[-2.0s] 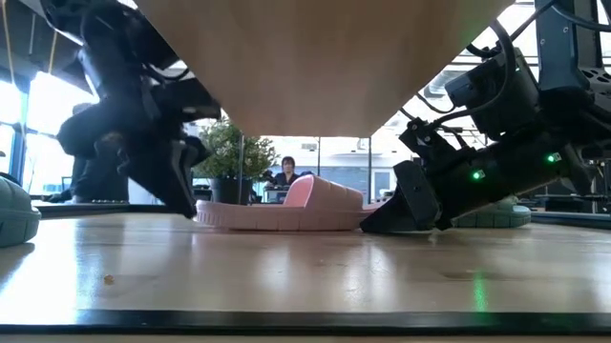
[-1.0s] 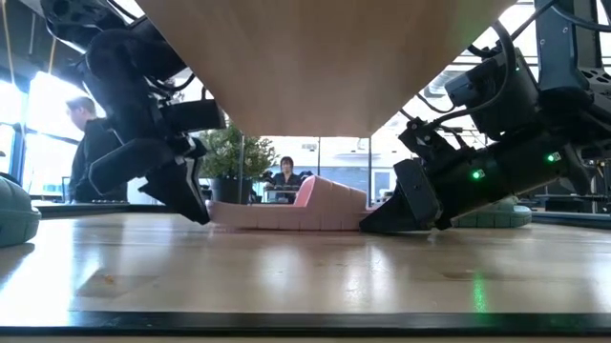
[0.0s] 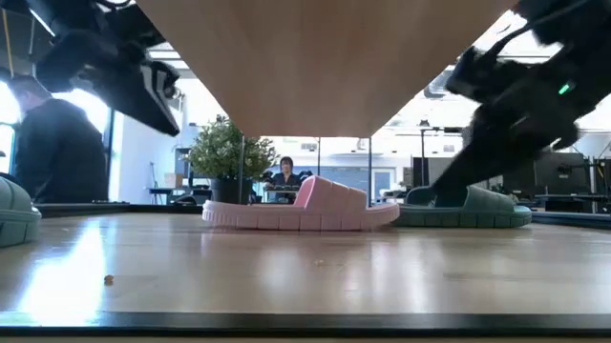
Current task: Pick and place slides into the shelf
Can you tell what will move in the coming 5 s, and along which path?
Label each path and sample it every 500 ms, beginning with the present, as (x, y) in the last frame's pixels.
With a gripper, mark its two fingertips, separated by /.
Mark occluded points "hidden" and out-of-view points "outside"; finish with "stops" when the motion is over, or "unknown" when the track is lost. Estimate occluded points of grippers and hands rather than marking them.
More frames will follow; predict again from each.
robot's left gripper: (185, 120)/(185, 120) (195, 43)/(195, 43) (168, 24)/(168, 24) (166, 26)/(166, 26) (149, 52)/(149, 52) (149, 53)/(148, 53) (149, 53)/(148, 53) (148, 53)/(148, 53) (149, 53)/(148, 53) (149, 53)/(149, 53) (145, 50)/(145, 50)
robot's right gripper: (441, 187)/(441, 187) (557, 43)/(557, 43) outside outside outside outside outside outside outside outside outside

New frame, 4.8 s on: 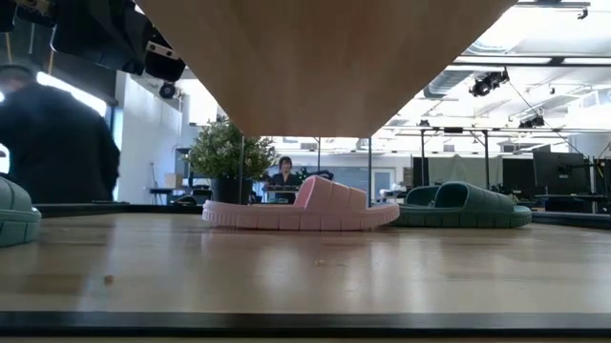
robot's left gripper: (149, 53)/(149, 53) (134, 40)/(134, 40) (122, 20)/(122, 20) outside outside outside outside outside outside outside outside
robot's right gripper: outside outside outside outside outside (347, 46)/(347, 46) (344, 59)/(344, 59) stops

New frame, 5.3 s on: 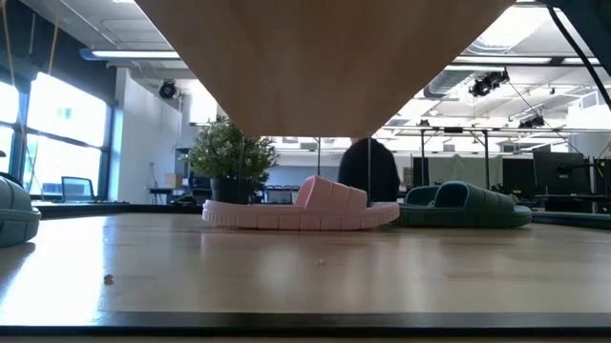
robot's right gripper: (345, 62)/(345, 62) (347, 67)/(347, 67) (349, 73)/(349, 73) (336, 68)/(336, 68) (318, 64)/(318, 64) (321, 66)/(321, 66) (321, 65)/(321, 65) (317, 49)/(325, 61) outside/(343, 13) outside outside

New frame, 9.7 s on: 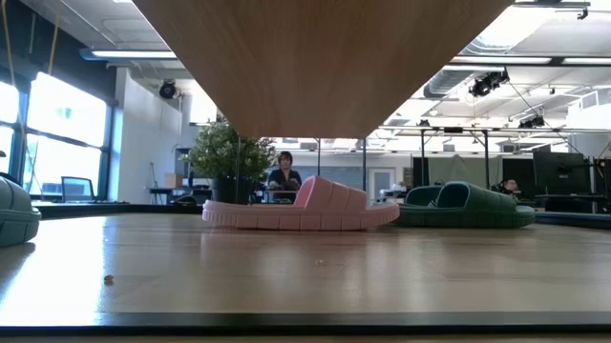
robot's left gripper: outside outside outside outside outside (268, 7)/outside (276, 17)/(281, 0) (277, 26)/(281, 9) (281, 27)/(284, 10) (292, 22)/(295, 4) (295, 24)/outside

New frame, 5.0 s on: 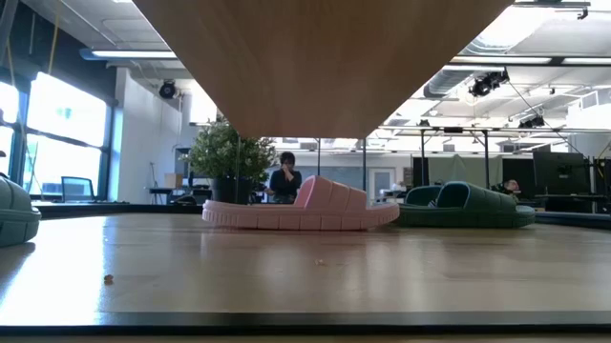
pink slide sandal: hidden hidden hidden hidden hidden hidden (188, 73) (170, 102) (148, 115) (95, 127) (107, 136)
robot's left gripper: (295, 24)/outside (297, 10)/(298, 4) (300, 13)/(300, 9) (272, 1)/outside outside (158, 6)/(159, 4) (145, 23)/(147, 22) (115, 58)/(117, 56) (89, 75)/(90, 73) (43, 83)/(44, 80) (84, 90)/(85, 86)
robot's right gripper: outside outside outside outside outside outside outside outside outside (490, 7)/(481, 6) (490, 11)/(481, 11)

